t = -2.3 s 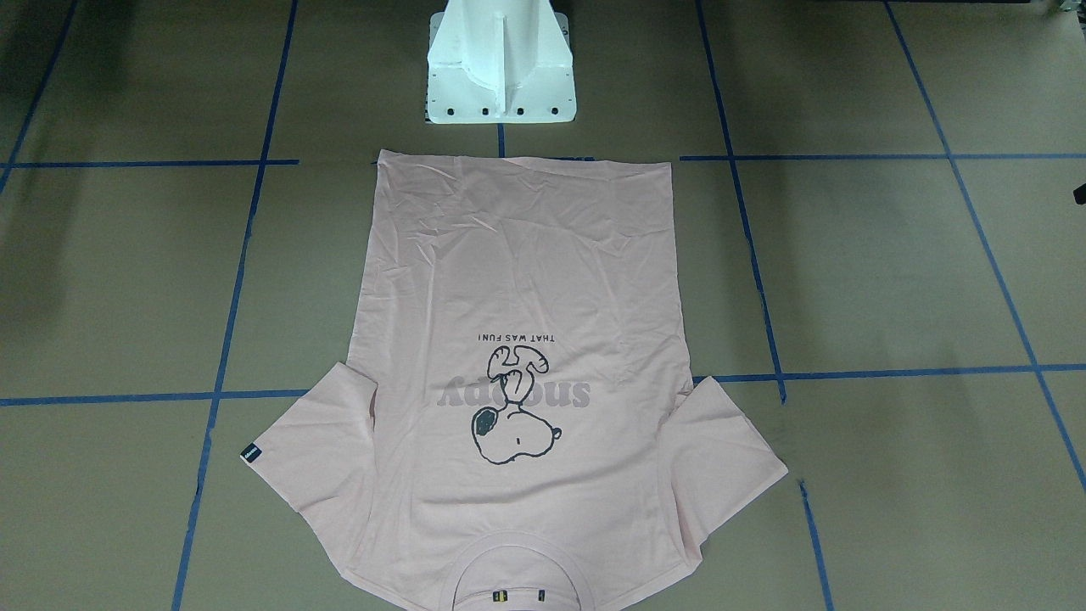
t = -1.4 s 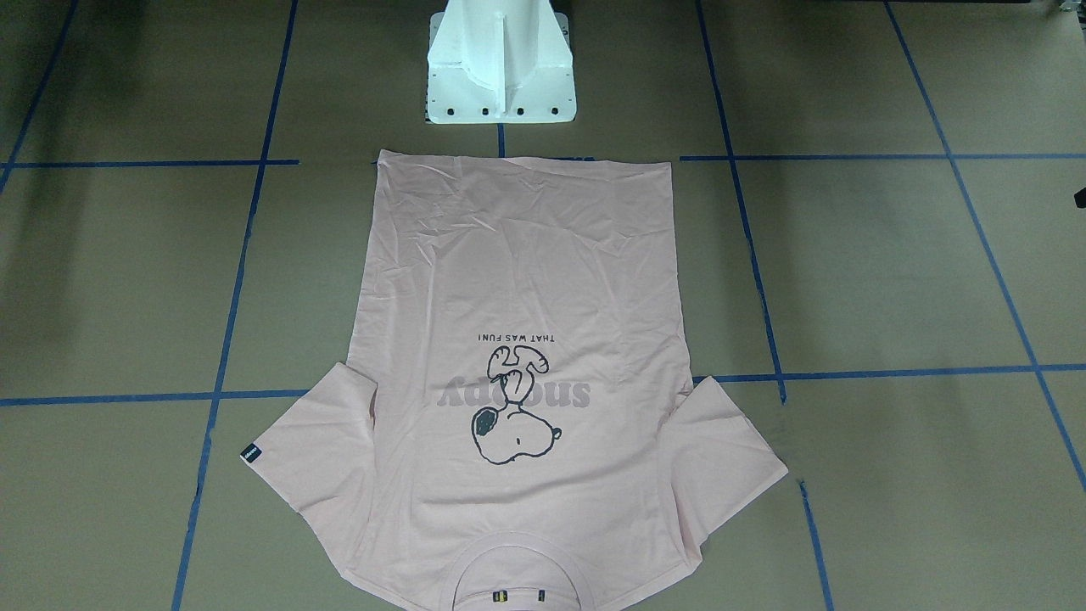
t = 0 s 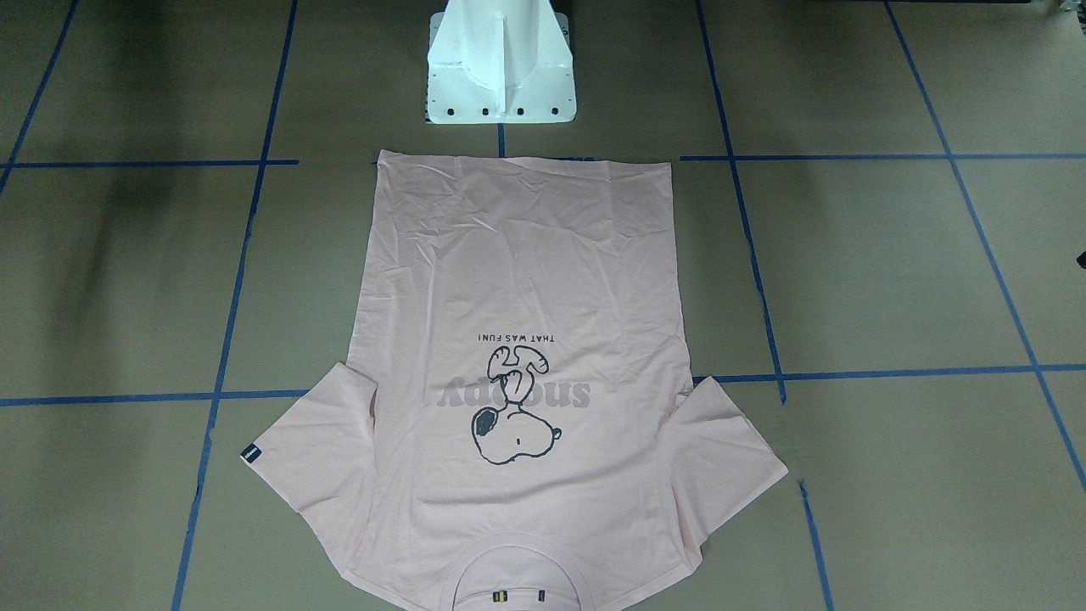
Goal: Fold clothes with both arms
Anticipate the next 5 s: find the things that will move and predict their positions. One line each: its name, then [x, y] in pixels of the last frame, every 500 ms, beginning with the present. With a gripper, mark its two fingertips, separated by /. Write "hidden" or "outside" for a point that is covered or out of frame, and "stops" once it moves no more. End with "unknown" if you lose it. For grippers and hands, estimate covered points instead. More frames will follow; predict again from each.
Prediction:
robot's left gripper: outside outside/[1054, 269] stops
robot's right gripper: outside [139, 427]/[63, 435] [238, 439]/[179, 443] [264, 450]/[215, 451] [269, 452]/[225, 453] [269, 452]/[229, 453] [277, 454]/[237, 455] [273, 455]/[237, 456] [258, 457]/[254, 457] [288, 460]/[285, 460] [370, 452]/[367, 452]

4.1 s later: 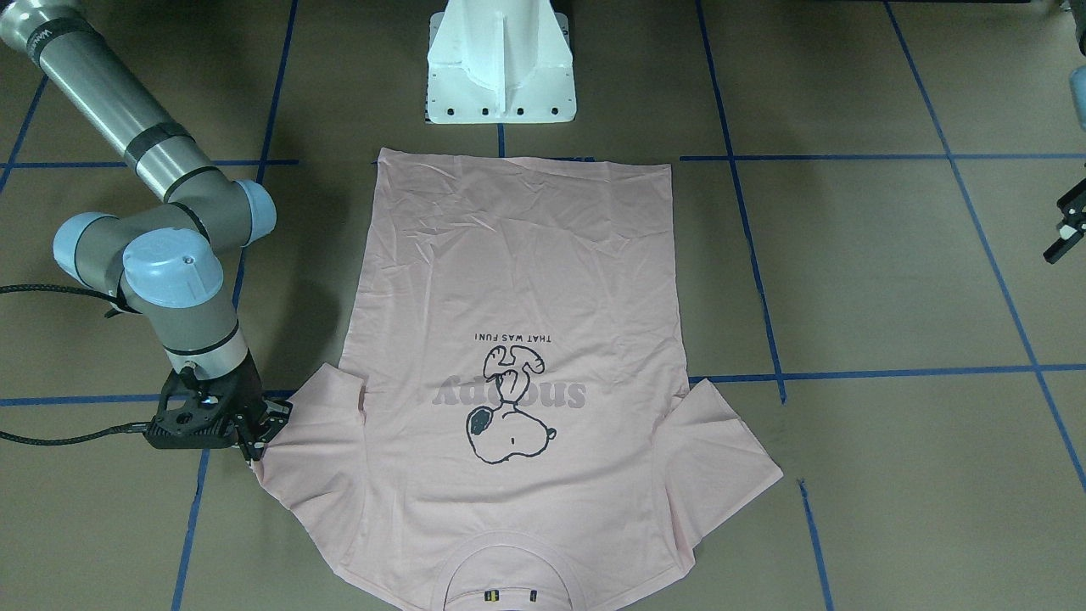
robot's left gripper: outside/[1050, 264] outside/[1050, 263] outside/[1050, 262] outside/[1050, 263] outside/[1018, 290] [988, 419]/[916, 391] [879, 466]/[825, 454] [813, 482]/[769, 474] [793, 482]/[756, 475] [777, 478]/[767, 476] [766, 473]/[765, 473]
robot's right gripper: [258, 457]/[256, 457] [296, 460]/[293, 460] [385, 452]/[382, 452] [445, 447]/[434, 446] [468, 442]/[400, 444] [283, 457]/[198, 475] [31, 432]/outside outside stops

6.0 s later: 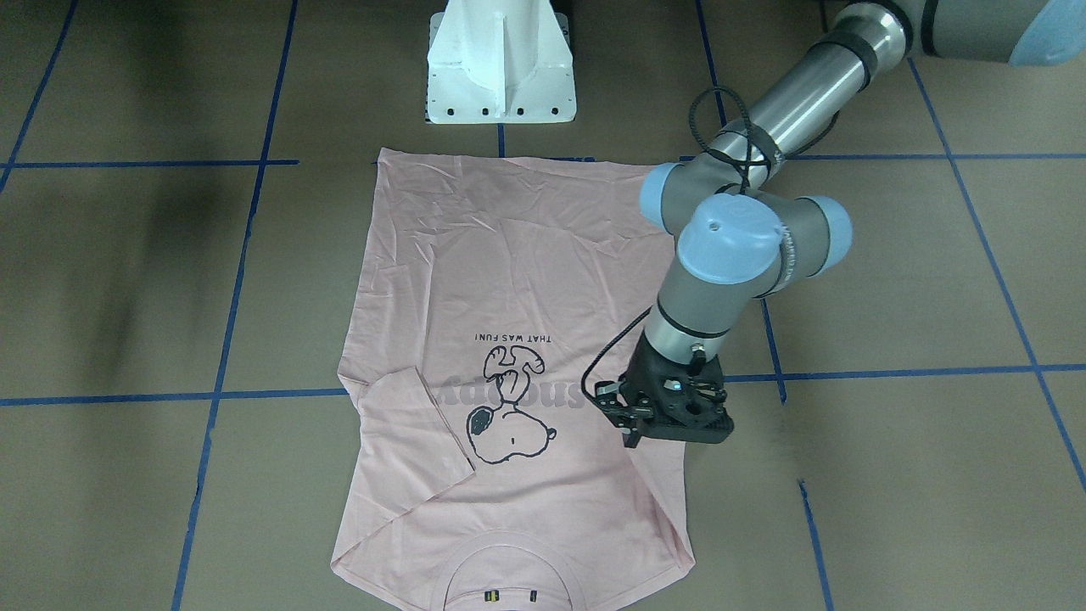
robot's left gripper: [627, 442]/[627, 442] [588, 434]/[572, 432] [634, 397]/[569, 380] [682, 321]/[620, 299] [718, 231]/[663, 213] [695, 195]/[665, 188] [681, 178]/[657, 174] [674, 174]/[657, 171] [672, 171]/[656, 169] [669, 172]/[657, 170] [662, 171]/[661, 170]
robot's right gripper: outside outside [140, 352]/[60, 379] [329, 218]/[267, 226] [397, 139]/[349, 142] [404, 125]/[356, 128] stops

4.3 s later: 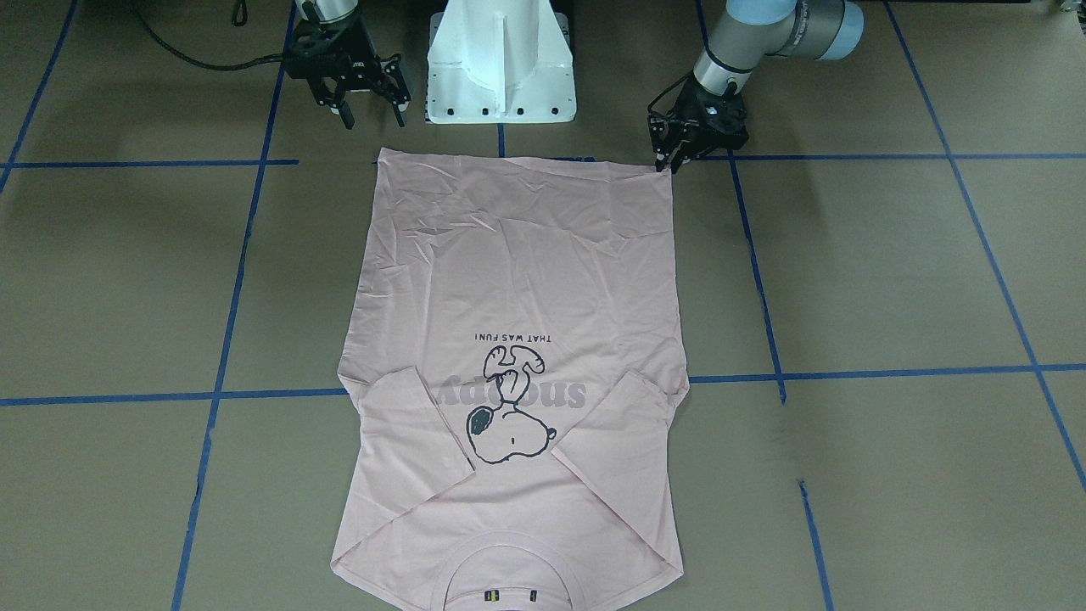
pink Snoopy T-shirt: [516, 389] [516, 389] [516, 389] [516, 389] [516, 389] [516, 389] [516, 388] [517, 361] [518, 334] [519, 308] [517, 282]
robot's left gripper: [671, 172]/[656, 170] [664, 171]/[662, 171] [657, 169]/[656, 169] [654, 168]/[653, 168] [653, 168]/[652, 168] [651, 167]/[650, 167] [651, 167]/[649, 167] [650, 167]/[649, 167] [645, 141]/[644, 141] [649, 24]/[648, 23] [641, 25]/[639, 25]
robot's right gripper: [402, 126]/[353, 128] [402, 127]/[353, 129] [399, 146]/[359, 145] [395, 153]/[364, 152] [397, 153]/[372, 152] [397, 156]/[373, 155] [401, 159]/[380, 158] [390, 160]/[390, 160] [376, 147]/[376, 147] [339, 60]/[338, 60] [342, 51]/[341, 51]

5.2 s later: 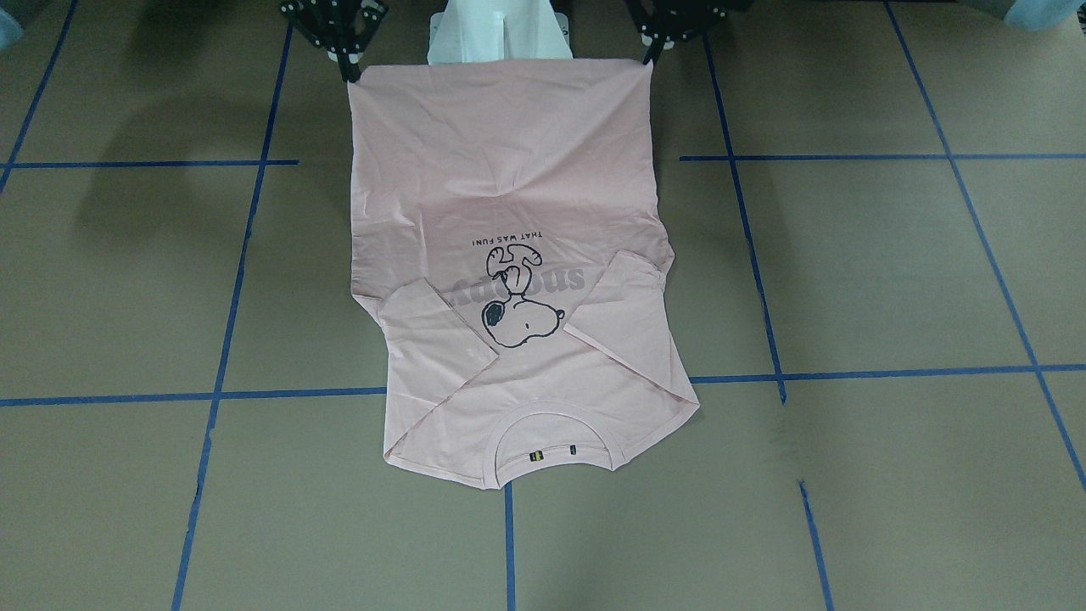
pink Snoopy T-shirt: [516, 273] [525, 323] [529, 345] stops
robot's left gripper: [648, 65]/[647, 65] [688, 165]/[686, 164] [702, 244]/[700, 244] [715, 341]/[713, 341] [714, 366]/[712, 366] [723, 350]/[690, 347] [733, 266]/[673, 256] [702, 235]/[657, 232] [681, 231]/[650, 229] [667, 227]/[644, 225] [656, 227]/[644, 227]
robot's right gripper: [352, 82]/[352, 82] [350, 209]/[350, 209] [353, 322]/[353, 322] [366, 410]/[365, 410] [362, 426]/[362, 426] [374, 427]/[339, 424] [331, 399]/[258, 409] [319, 395]/[244, 406] stops

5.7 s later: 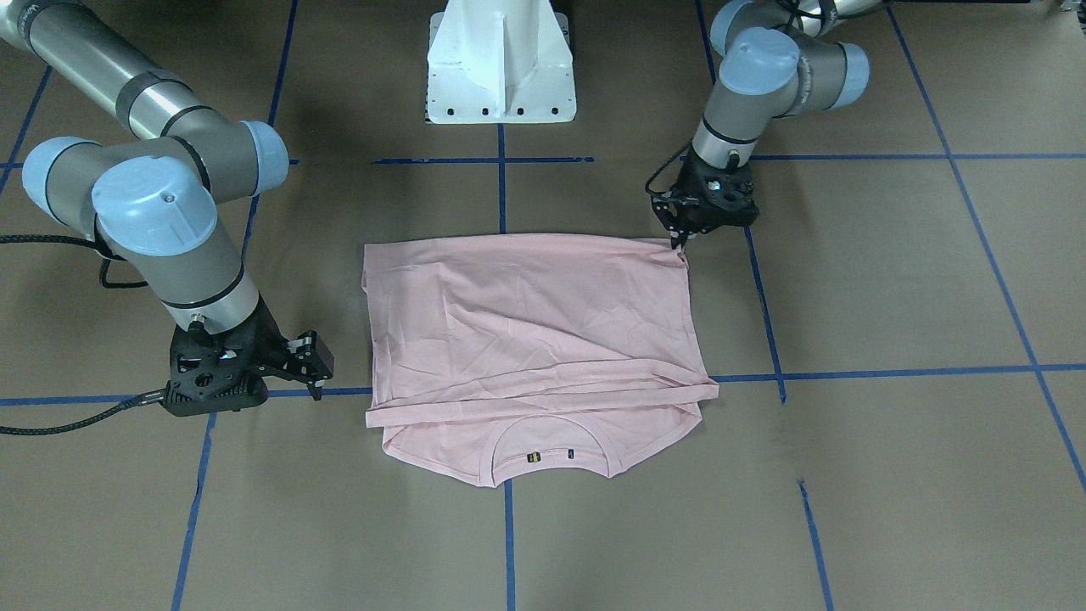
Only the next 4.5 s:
pink Snoopy T-shirt: [535, 353] [599, 398] [657, 438] stops
robot's left gripper: [692, 261]/[691, 261] [785, 388]/[784, 388] [847, 523]/[847, 523] [883, 536]/[836, 526] [903, 523]/[826, 504] stops
robot's right gripper: [317, 396]/[244, 406] [319, 395]/[245, 405] [320, 395]/[247, 405] [353, 396]/[282, 402] [487, 412]/[426, 411] [528, 414]/[482, 411] [523, 407]/[482, 406] [515, 403]/[486, 403] [504, 402]/[494, 402] [498, 395]/[497, 395]

